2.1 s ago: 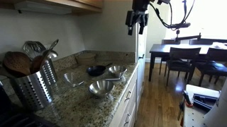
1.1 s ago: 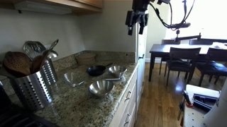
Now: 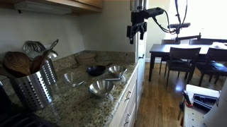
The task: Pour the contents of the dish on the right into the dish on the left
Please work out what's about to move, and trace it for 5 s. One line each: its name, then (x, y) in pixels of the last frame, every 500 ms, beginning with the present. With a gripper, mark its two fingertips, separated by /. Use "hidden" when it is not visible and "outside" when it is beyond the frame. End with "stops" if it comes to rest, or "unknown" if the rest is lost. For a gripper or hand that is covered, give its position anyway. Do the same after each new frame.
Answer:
stainless steel bowl: (118, 71) (118, 71) (118, 71) (118, 71) (118, 71) (118, 71) (118, 71) (117, 70) (116, 68) (115, 65) (114, 62)
pile of tan beans: (117, 74) (117, 74) (117, 74) (117, 74) (117, 74) (117, 74) (117, 74) (117, 73) (115, 71) (115, 68) (114, 66)
gripper: (141, 40)/(132, 44) (138, 48)/(130, 52) (136, 53)/(127, 56) (132, 59)/(123, 62) (130, 62)/(121, 65) (128, 65)/(119, 67) (127, 67)/(119, 69) (125, 69)/(121, 70) (122, 67)/(121, 67) (122, 66)/(121, 66) (120, 61)/(120, 61)

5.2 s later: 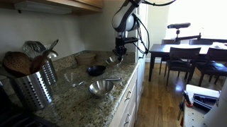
stainless steel bowl: (114, 61) (110, 61) (107, 61) (108, 63) (108, 65) (106, 66) (104, 66) (102, 66) (99, 67) (97, 67) (99, 65)
pile of tan beans: (114, 65) (110, 64) (107, 65) (107, 66) (107, 69) (106, 69) (105, 70) (103, 70) (100, 72) (98, 73) (100, 75)
gripper: (120, 60)/(119, 60) (116, 58)/(115, 58) (111, 58)/(111, 58) (112, 58)/(111, 59) (110, 59)/(110, 60) (108, 59)/(108, 59) (104, 58)/(104, 59) (102, 57)/(102, 58) (97, 57)/(97, 58) (94, 57)/(94, 58) (96, 55)/(97, 56)

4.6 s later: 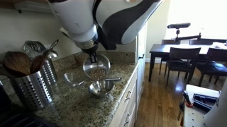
stainless steel bowl: (96, 67) (99, 65) (100, 64) (101, 64) (101, 64) (101, 65) (100, 67) (97, 67) (101, 69) (104, 69) (103, 68)
pile of tan beans: (98, 73) (101, 75) (101, 79) (102, 83) (102, 85) (102, 85) (102, 86) (101, 89) (101, 91) stops
gripper: (94, 56)/(94, 57) (97, 54)/(97, 56) (99, 53)/(99, 54) (99, 54)/(99, 55) (98, 54)/(99, 55) (98, 55)/(98, 56) (97, 56)/(97, 58) (93, 56)/(93, 57) (98, 59)/(98, 60) (101, 58)/(101, 59) (100, 56)/(100, 58)

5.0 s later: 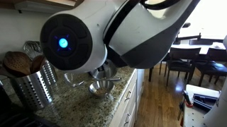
stainless steel bowl: (103, 68) (103, 67) (103, 66) (105, 64) (112, 55) (117, 55) (121, 58) (120, 59) (119, 61) (119, 65) (119, 68)
gripper: (100, 56)/(100, 58) (98, 55)/(99, 56) (99, 54)/(99, 55) (101, 54)/(101, 55) (112, 43)/(112, 44) (119, 46)/(119, 47) (126, 52)/(125, 53) (127, 54)/(126, 55) (125, 58)/(124, 59) (127, 63)/(126, 63) (126, 66)/(125, 66)

